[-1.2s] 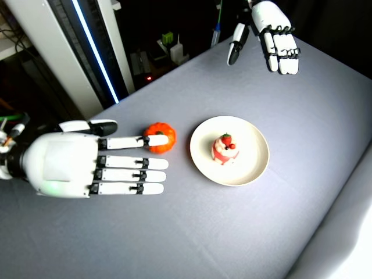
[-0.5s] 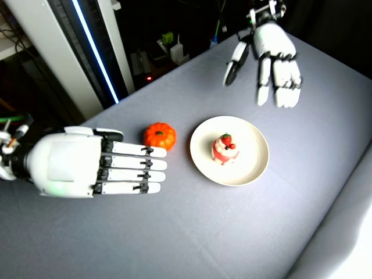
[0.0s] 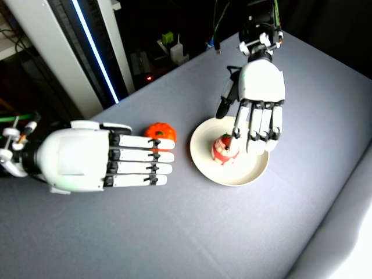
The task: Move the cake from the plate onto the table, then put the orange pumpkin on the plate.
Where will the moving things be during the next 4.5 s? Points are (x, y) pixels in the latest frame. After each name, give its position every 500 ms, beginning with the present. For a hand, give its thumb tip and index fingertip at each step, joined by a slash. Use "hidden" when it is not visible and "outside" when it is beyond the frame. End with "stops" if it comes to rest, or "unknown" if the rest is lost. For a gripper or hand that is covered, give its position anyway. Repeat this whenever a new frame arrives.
small strawberry cake: (225, 150) (232, 136) (239, 121) (243, 108) (233, 96) stops
orange pumpkin: (160, 138) (160, 138) (160, 138) (160, 138) (160, 138) hidden hidden hidden hidden (220, 151)
left robot hand: (131, 131)/(174, 144) (132, 132)/(174, 145) (133, 132)/(173, 145) (133, 133)/(173, 144) (131, 131)/(169, 139) (148, 129)/(184, 133) (171, 127)/(203, 128) (194, 126)/(222, 123) (208, 118)/(242, 109) (218, 110)/(259, 96)
right robot hand: (219, 117)/(232, 151) (226, 114)/(239, 142) (233, 110)/(246, 133) (237, 105)/(250, 123) (226, 93)/(243, 108) (223, 83)/(246, 95) (222, 73)/(252, 83) (221, 62)/(257, 71) (222, 60)/(262, 68) (224, 60)/(264, 67)

